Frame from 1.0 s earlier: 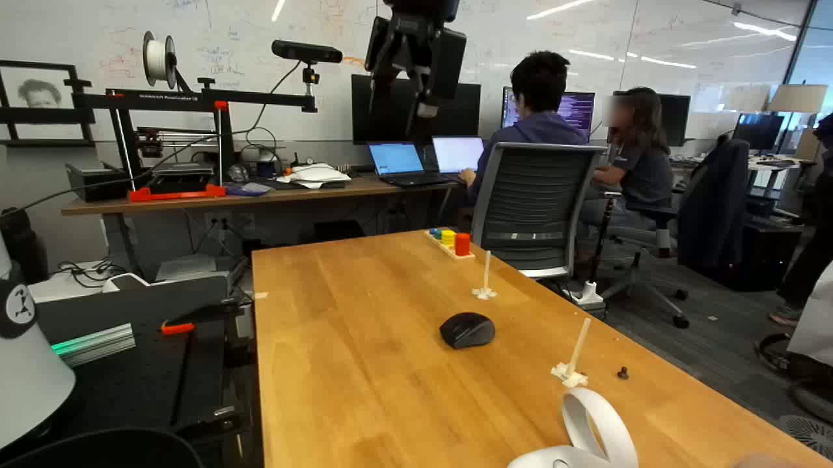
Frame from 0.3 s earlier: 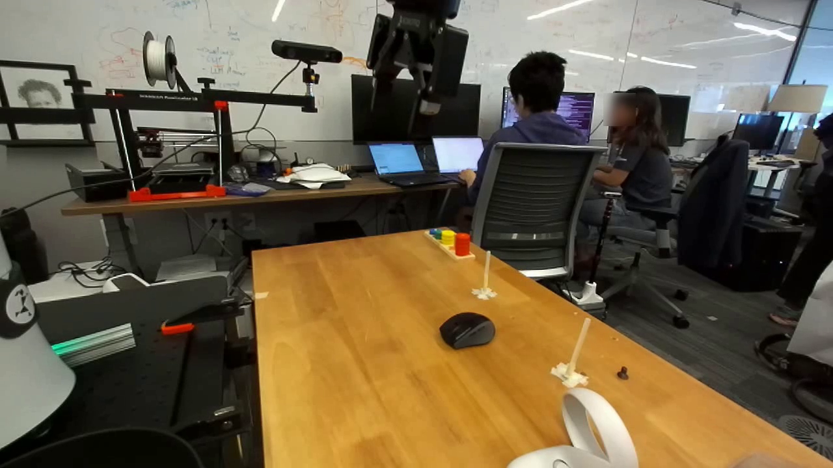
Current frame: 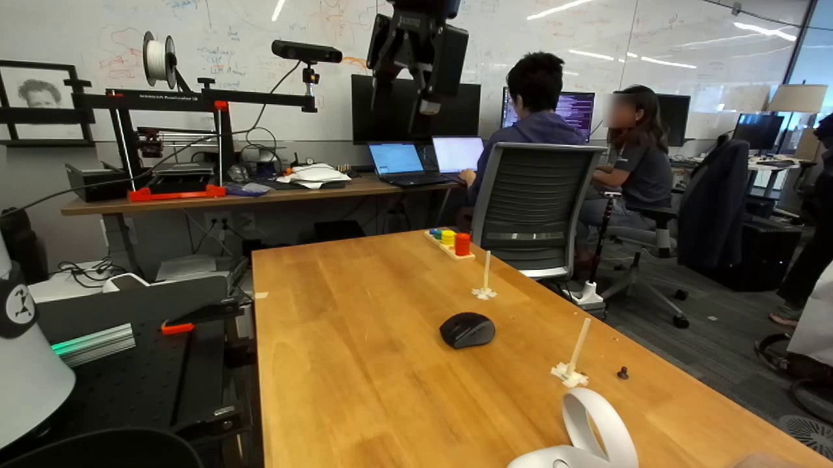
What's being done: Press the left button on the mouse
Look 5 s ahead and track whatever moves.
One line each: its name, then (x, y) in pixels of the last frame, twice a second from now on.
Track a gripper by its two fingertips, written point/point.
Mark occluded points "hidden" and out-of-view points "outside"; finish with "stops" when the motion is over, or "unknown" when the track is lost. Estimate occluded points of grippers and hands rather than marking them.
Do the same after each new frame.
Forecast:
gripper: (417, 136)/(380, 116) (417, 136)/(380, 116) (426, 140)/(387, 121) (453, 160)/(412, 148) (461, 203)/(442, 200) (443, 236)/(443, 236) (432, 269)/(431, 269) (434, 290)/(433, 290) (442, 306)/(442, 306) (452, 323)/(452, 323) (450, 336)/(450, 335)

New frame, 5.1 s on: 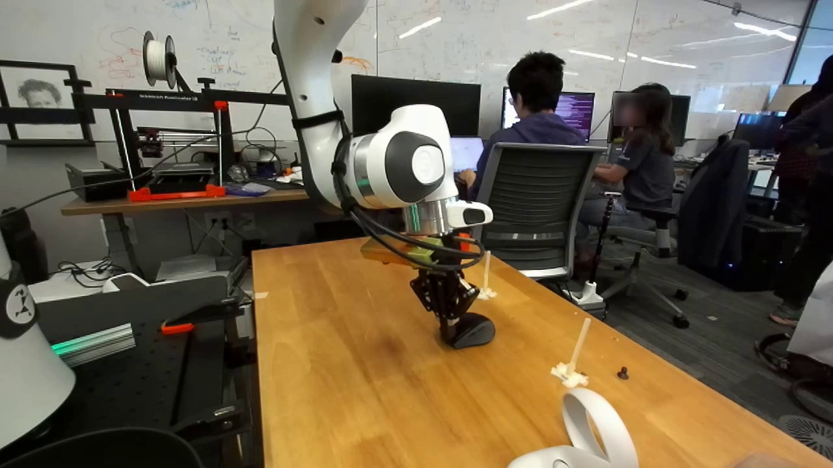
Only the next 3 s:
gripper: (450, 337)/(449, 337) (446, 344)/(446, 344) (448, 343)/(448, 343) (462, 326)/(461, 326) (483, 284)/(482, 284) (483, 232)/(481, 232) (469, 183)/(468, 182)

